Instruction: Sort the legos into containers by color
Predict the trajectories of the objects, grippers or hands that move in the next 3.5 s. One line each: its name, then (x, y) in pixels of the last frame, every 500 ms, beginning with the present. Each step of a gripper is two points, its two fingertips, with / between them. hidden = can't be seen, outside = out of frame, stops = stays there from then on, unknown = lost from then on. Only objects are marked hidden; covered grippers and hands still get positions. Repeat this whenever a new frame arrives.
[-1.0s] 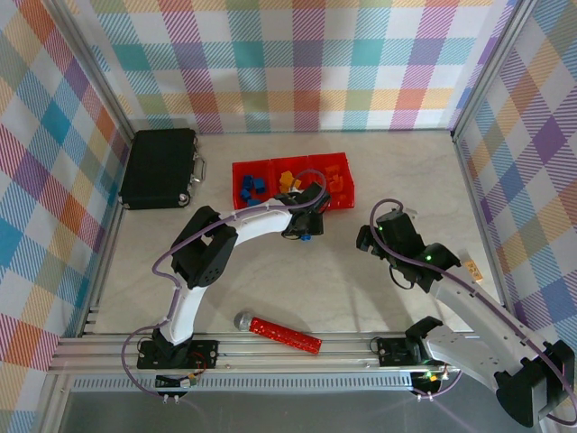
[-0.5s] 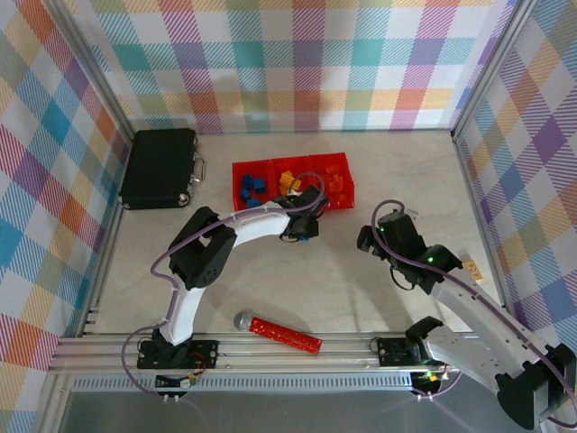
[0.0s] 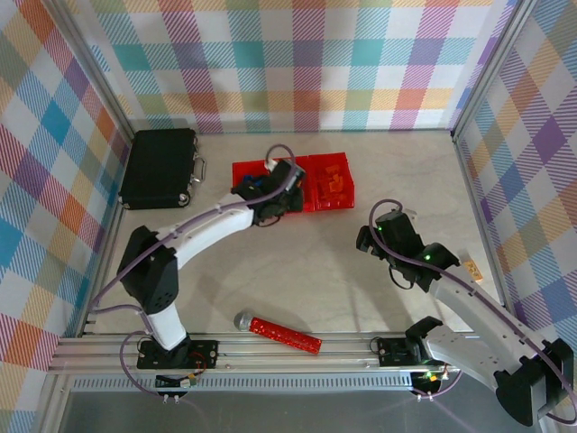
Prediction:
robot's left gripper: (285, 197)/(294, 197) (248, 173)/(257, 171) (248, 187)/(261, 185) (241, 184)/(265, 178) (193, 198)/(226, 191) (161, 235)/(194, 224) (161, 242)/(194, 235) (178, 214)/(208, 210)
robot's right gripper: (367, 236)/(399, 246) (366, 235)/(398, 245) (365, 237)/(398, 247) (365, 237)/(398, 246) (367, 219)/(401, 220) (395, 211)/(427, 215) (386, 213)/(416, 215) (387, 209)/(417, 212)

